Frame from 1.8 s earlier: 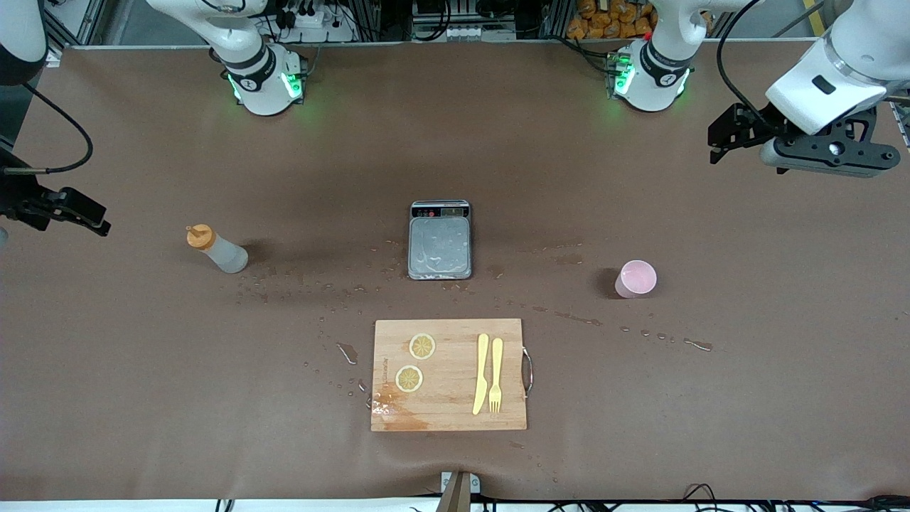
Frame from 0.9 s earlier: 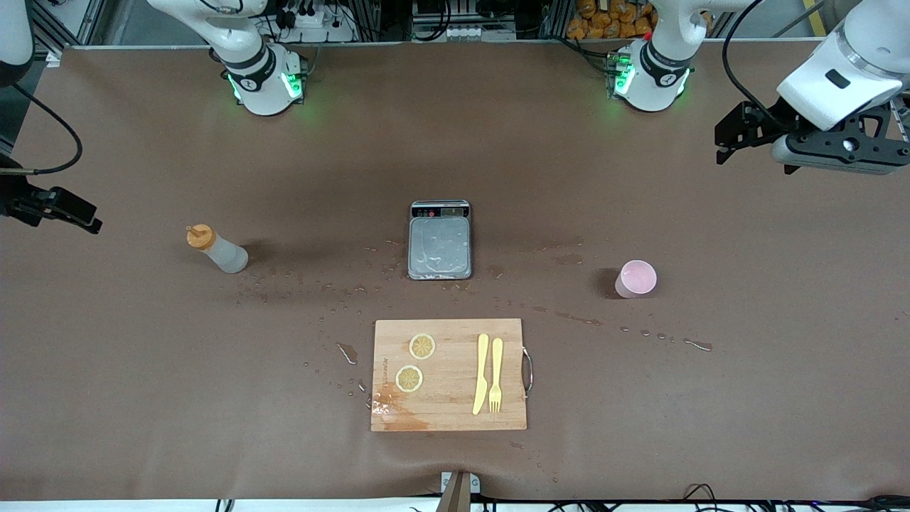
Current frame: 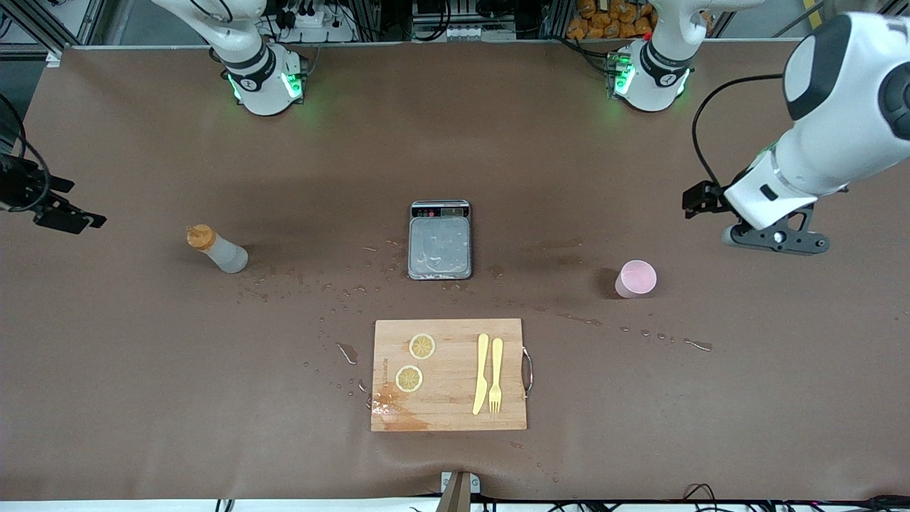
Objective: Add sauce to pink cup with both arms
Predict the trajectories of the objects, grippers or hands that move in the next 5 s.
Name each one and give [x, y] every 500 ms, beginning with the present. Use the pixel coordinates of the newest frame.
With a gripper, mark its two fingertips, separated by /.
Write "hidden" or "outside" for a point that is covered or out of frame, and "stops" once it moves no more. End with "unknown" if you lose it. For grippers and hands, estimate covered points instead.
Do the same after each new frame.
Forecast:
pink cup: [636, 279] [636, 279] [636, 279] [636, 279] [636, 279] [638, 280] [645, 282] [638, 277] [593, 263] [527, 249] [461, 235]
robot's left gripper: [689, 215]/[740, 221] [666, 246]/[713, 252] [652, 280]/[694, 285] [641, 282]/[679, 293] [635, 277]/[672, 291] [643, 282]/[655, 286] [661, 289]/[663, 289] [665, 281]/[666, 282] [609, 265]/[610, 265] [518, 243]/[520, 243] [468, 230]/[469, 230]
robot's right gripper: [73, 189]/[101, 221] [86, 190]/[102, 225] [104, 201]/[111, 237] [139, 217]/[139, 253] [170, 227]/[167, 263] [188, 233]/[184, 268] [208, 235]/[206, 270] [219, 235]/[219, 270] [221, 236]/[221, 269] [225, 244]/[225, 262] [218, 249]/[218, 266]

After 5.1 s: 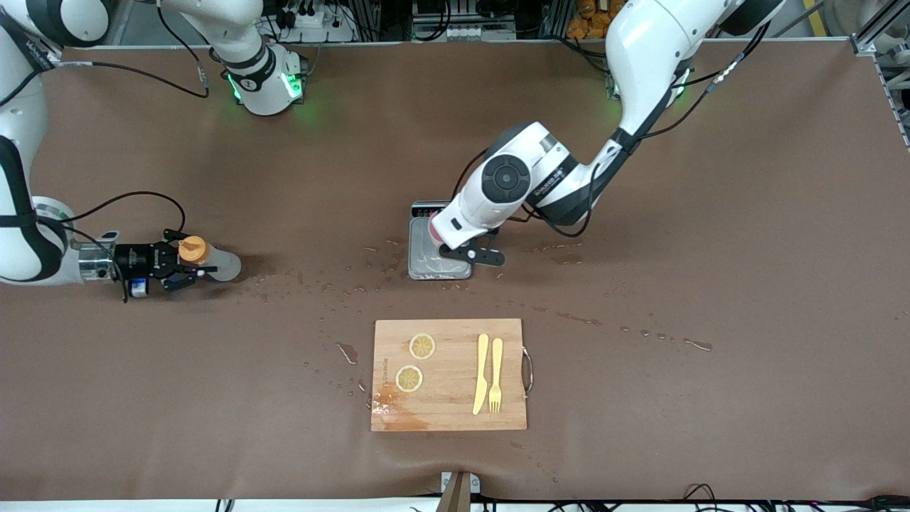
sauce bottle with orange cap: [210, 259] [212, 258] [214, 256] [231, 256] [260, 253] [299, 253] [339, 241] [357, 231] [374, 228] [388, 231] [391, 232]
robot's left gripper: [460, 230]/[461, 230] [455, 241]/[456, 241] [440, 247]/[462, 250] [470, 261]/[514, 264] [598, 279]/[645, 277] [648, 262]/[701, 260] [732, 230]/[791, 232] [749, 196]/[810, 199] [734, 186]/[792, 190] [730, 183]/[790, 188] [718, 181]/[778, 187]
robot's right gripper: [216, 250]/[216, 268] [211, 248]/[212, 267] [219, 247]/[221, 266] [233, 247]/[236, 267] [254, 245]/[256, 265] [294, 243]/[293, 263] [330, 229]/[328, 248] [340, 219]/[337, 237] [351, 213]/[348, 231] stops

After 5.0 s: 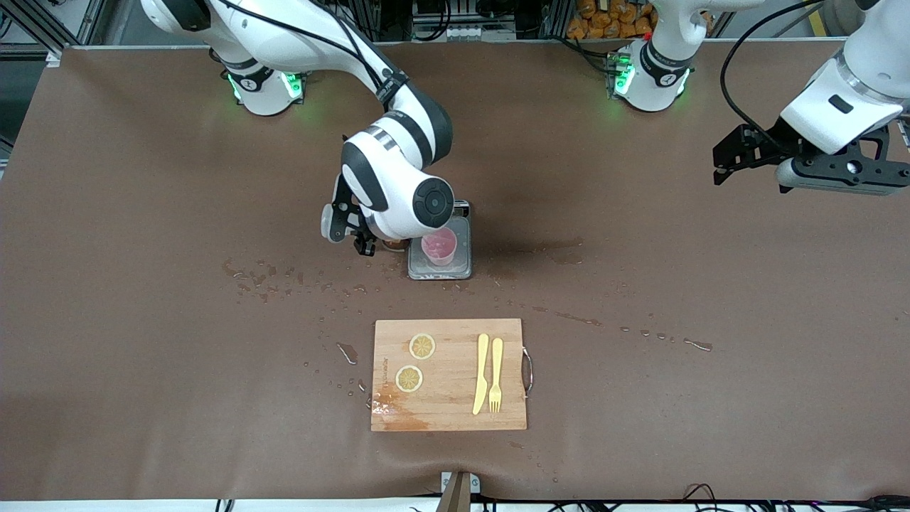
sauce bottle with orange cap: [391, 232] hidden hidden [280, 256] [247, 255] [207, 250] [197, 249] stops
robot's right gripper: [356, 216]/[354, 232] [351, 222]/[348, 239] [328, 236]/[325, 254] [292, 245]/[291, 263] [246, 246]/[248, 264] [203, 241]/[206, 256] [202, 241]/[203, 254] [203, 241]/[204, 257] [179, 243]/[181, 278] [132, 243]/[136, 277] [108, 246]/[125, 278]

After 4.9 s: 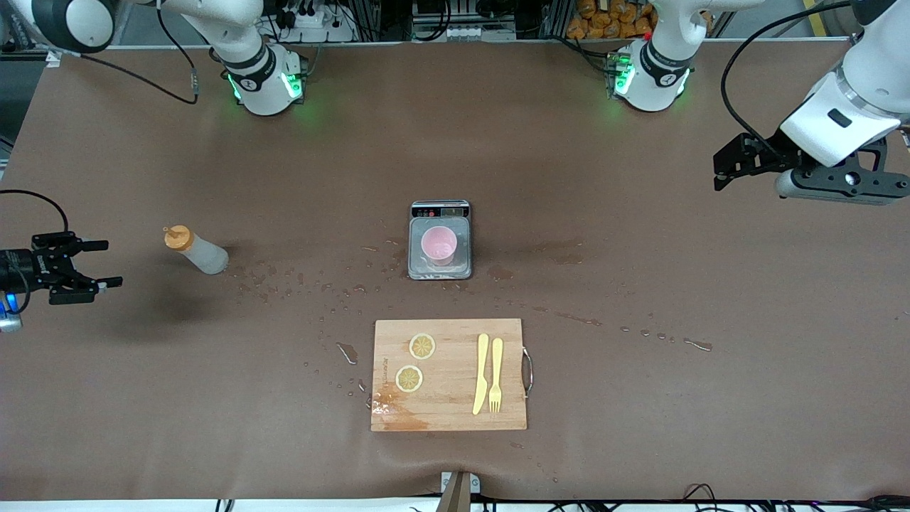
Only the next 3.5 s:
robot's right gripper: [108, 246]/[121, 279] [119, 231]/[146, 259] [135, 224]/[175, 246] [86, 229]/[138, 235] [77, 224]/[132, 225] [47, 229]/[105, 229] [56, 230]/[115, 228] [55, 230]/[114, 228]

